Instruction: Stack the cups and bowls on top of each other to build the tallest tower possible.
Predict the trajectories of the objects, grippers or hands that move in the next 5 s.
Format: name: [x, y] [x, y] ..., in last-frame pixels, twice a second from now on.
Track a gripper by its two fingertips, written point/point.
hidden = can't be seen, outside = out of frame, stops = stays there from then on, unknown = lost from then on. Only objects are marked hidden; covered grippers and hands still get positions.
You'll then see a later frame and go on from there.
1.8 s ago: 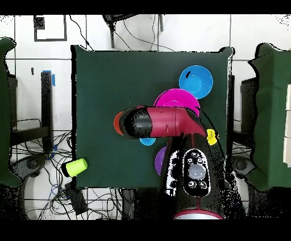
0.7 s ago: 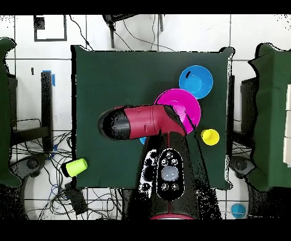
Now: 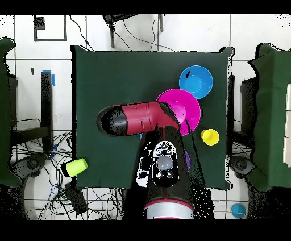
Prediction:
gripper: [133, 111]/[142, 110] [133, 115]/[142, 114] [133, 117]/[142, 116] [133, 118]/[142, 117] [132, 117]/[141, 116] [131, 116]/[139, 115] [130, 115]/[138, 115] stops

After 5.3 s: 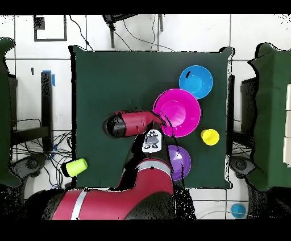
small red bowl: [126, 123] [126, 123] [126, 122] [126, 122] [125, 119] [124, 115] [122, 112] [120, 108] [118, 109] [119, 110] [122, 111]
gripper: [129, 115]/[137, 114] [129, 114]/[137, 114] [131, 115]/[139, 114] [132, 113]/[140, 113] [135, 112]/[136, 112] [136, 111]/[136, 111] [134, 109]/[135, 109] [132, 107]/[132, 107] [131, 107]/[131, 107] [133, 110]/[133, 110] [136, 111]/[136, 111]

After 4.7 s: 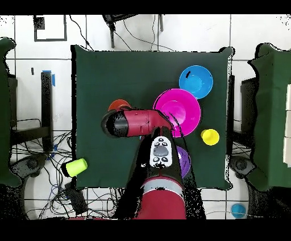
small red bowl: [120, 111] [123, 111] [122, 111] [124, 112] [126, 111] [128, 110] [134, 109] [140, 107] [142, 107] [142, 104] [151, 98]
gripper: [134, 111]/[134, 111] [138, 111]/[138, 111] [137, 111]/[137, 111] [139, 113]/[139, 113] [142, 112]/[142, 112] [144, 111]/[144, 111] [149, 111]/[149, 111] [156, 108]/[156, 108] [159, 109]/[159, 109] [158, 106]/[158, 106] [168, 99]/[168, 99]

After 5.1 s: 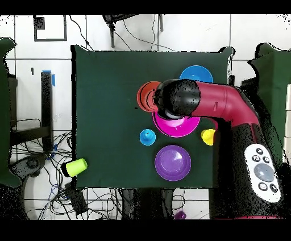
small red bowl: [152, 97] [160, 97] [171, 98] [166, 97] [164, 96] [167, 97] [168, 101] [167, 103] [169, 104] stops
gripper: [175, 98]/[175, 98] [187, 99]/[187, 99] [187, 98]/[187, 98] [180, 98]/[180, 98] [180, 97]/[180, 97] [184, 97]/[184, 97] [182, 100]/[182, 100] [181, 102]/[181, 102] [181, 102]/[181, 102] [182, 101]/[182, 101] [184, 102]/[184, 102]

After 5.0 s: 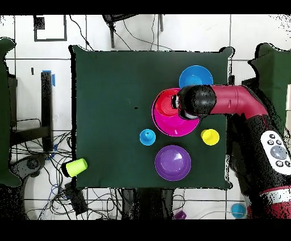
small red bowl: [170, 103] [172, 102] [176, 105] [176, 109] stops
gripper: [186, 103]/[186, 103] [181, 103]/[190, 103] [180, 103]/[189, 102] [179, 103]/[189, 102] [176, 105]/[185, 104] [175, 105]/[184, 105] [176, 103]/[185, 102] [177, 101]/[186, 101] [175, 101]/[185, 102] [173, 89]/[183, 89] [169, 72]/[180, 72]

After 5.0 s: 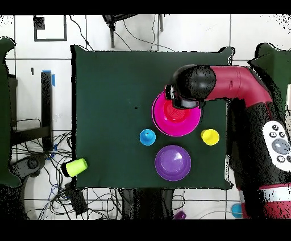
gripper: [174, 94]/[184, 94] [169, 75]/[180, 74] [169, 66]/[181, 66] [168, 51]/[180, 51] [163, 47]/[174, 48] [162, 50]/[172, 51] [162, 47]/[173, 47] [162, 44]/[173, 45] [164, 42]/[175, 42] [167, 41]/[178, 42] [167, 41]/[178, 41]

